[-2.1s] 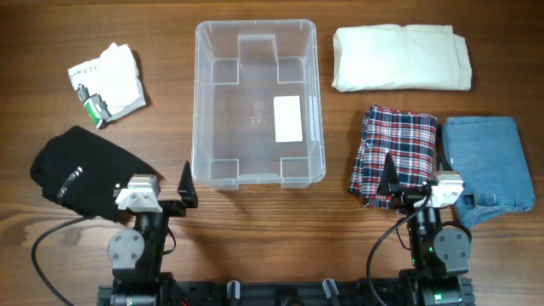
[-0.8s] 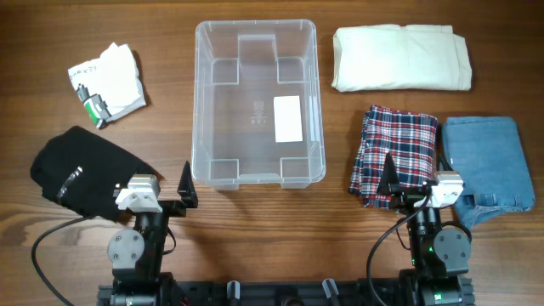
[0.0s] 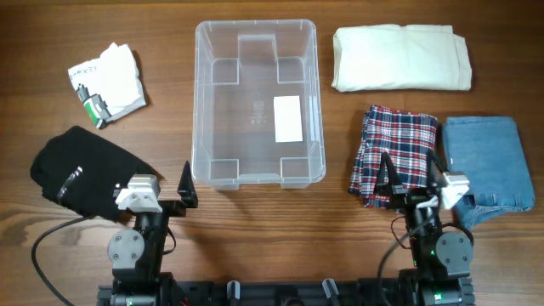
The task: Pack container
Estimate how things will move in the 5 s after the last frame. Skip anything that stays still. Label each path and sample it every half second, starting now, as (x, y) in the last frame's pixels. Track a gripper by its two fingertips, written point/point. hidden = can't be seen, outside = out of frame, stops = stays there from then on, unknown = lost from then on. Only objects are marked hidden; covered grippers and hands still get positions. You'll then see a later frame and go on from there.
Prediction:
folded cream cloth: (401, 58) (401, 58) (401, 58) (401, 58) (401, 58) (401, 58) (401, 58) (401, 57) (399, 56) (397, 53) (388, 33)
robot's right gripper: (385, 153)/(425, 153) (396, 149)/(415, 152) (405, 92)/(437, 112) (402, 33)/(437, 62) (426, 45)/(445, 79) (397, 62)/(412, 95) (395, 60)/(405, 93) (394, 64)/(402, 90) (396, 71)/(400, 83) (398, 69)/(399, 72) (409, 47)/(410, 49)

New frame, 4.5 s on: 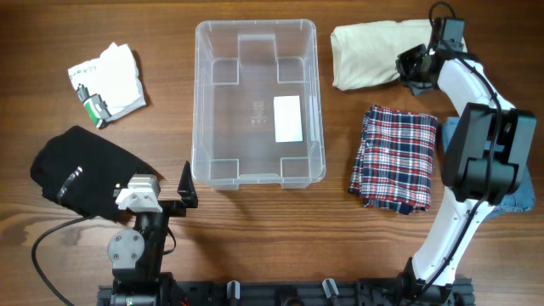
folded cream cloth: (397, 53) (388, 33) (380, 14) (331, 35) (271, 66) (248, 88) (249, 100) (253, 108) (258, 112) stops
robot's right gripper: (398, 69)/(399, 72) (409, 47)/(410, 49) (409, 0)/(411, 1) (312, 48)/(314, 46) (260, 79)/(262, 77) (247, 90)/(249, 88) (250, 99)/(253, 97) (258, 101)/(275, 90) (273, 85)/(292, 76) (352, 89)/(378, 87) (409, 116)/(439, 125)

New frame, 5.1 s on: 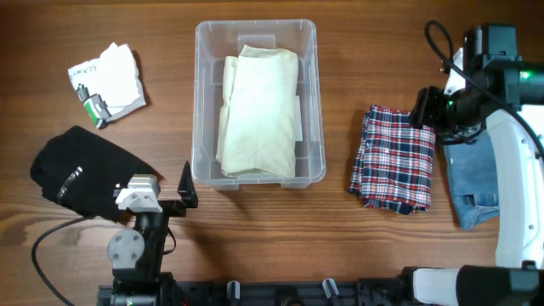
folded plaid cloth: (395, 159) (395, 159) (395, 159) (395, 159) (394, 158) (392, 158) (390, 159) (389, 158) (399, 136) (379, 90) (310, 60)
robot's right gripper: (410, 121)/(441, 131) (393, 142)/(432, 157) (400, 142)/(440, 156) (400, 138)/(441, 149) (406, 149)/(443, 163) (396, 150)/(427, 164) (396, 152)/(415, 164) (400, 162)/(406, 167) (411, 130)/(416, 135) (405, 83)/(409, 88) (310, 57)/(315, 62)

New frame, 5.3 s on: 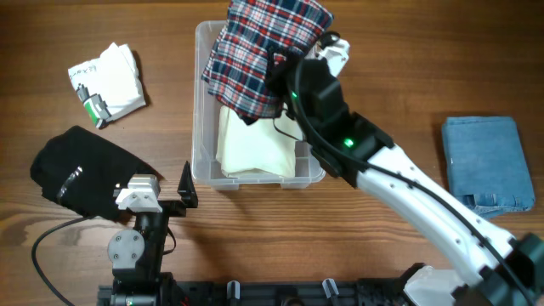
folded plaid cloth: (265, 51) (276, 19) (267, 27) (259, 36) (252, 43) (250, 50) (252, 58) (252, 58) (249, 56) (250, 62) (252, 68)
robot's right gripper: (274, 49)/(279, 54) outside/(298, 7) (275, 12)/(280, 20) (264, 34)/(265, 42) (261, 45)/(261, 53) (261, 57)/(261, 65) (265, 67)/(265, 75) (265, 68)/(265, 76) (264, 62)/(264, 70) (264, 48)/(263, 88) (260, 50)/(261, 90)

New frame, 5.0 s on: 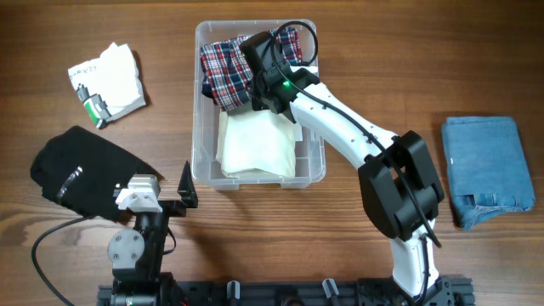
robot's right gripper: (260, 50)/(261, 90) (258, 63)/(263, 103) (259, 57)/(277, 94) (260, 54)/(260, 54) (233, 52)/(233, 52) (224, 82)/(224, 82) (237, 25)/(237, 25) (275, 62)/(275, 62) (279, 38)/(280, 38) (440, 76)/(449, 81) (498, 124)/(525, 164)

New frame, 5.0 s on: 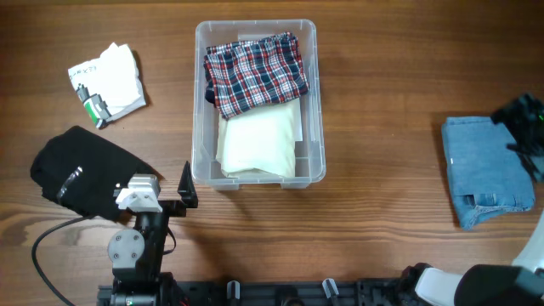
folded blue jeans: (487, 169) (487, 169) (487, 169) (487, 169) (488, 168) (489, 165) (486, 164) (483, 163) (487, 117) (467, 72) (371, 70)
robot's right gripper: (498, 124)/(525, 164) (501, 176)/(518, 220) (517, 181)/(530, 225) (508, 178)/(520, 221) (495, 182)/(506, 222) (496, 179)/(501, 212) (496, 181)/(497, 194) (494, 181)/(494, 189) (511, 146)/(513, 153) (479, 98)/(483, 97) (401, 75)/(402, 73)

